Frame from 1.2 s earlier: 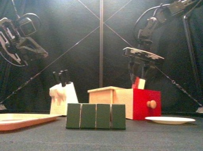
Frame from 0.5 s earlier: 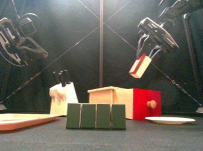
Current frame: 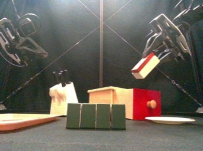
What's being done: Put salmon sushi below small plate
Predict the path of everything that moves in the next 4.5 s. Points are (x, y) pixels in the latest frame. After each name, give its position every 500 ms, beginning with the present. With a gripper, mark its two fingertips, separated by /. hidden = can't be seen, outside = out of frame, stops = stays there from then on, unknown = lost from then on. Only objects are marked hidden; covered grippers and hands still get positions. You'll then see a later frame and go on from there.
toy salmon sushi: (146, 66) (159, 77) (173, 88) (181, 98) (187, 104) (198, 108) (202, 115) (202, 116) hidden (202, 119)
right gripper: (143, 58)/(155, 63) (155, 68)/(169, 72) (166, 78)/(183, 82) (173, 87)/(191, 90) (178, 91)/(196, 94) (190, 95)/(202, 98) (200, 104)/(202, 107) (202, 107)/(202, 109) (202, 108)/(202, 110) (202, 104)/(202, 107)

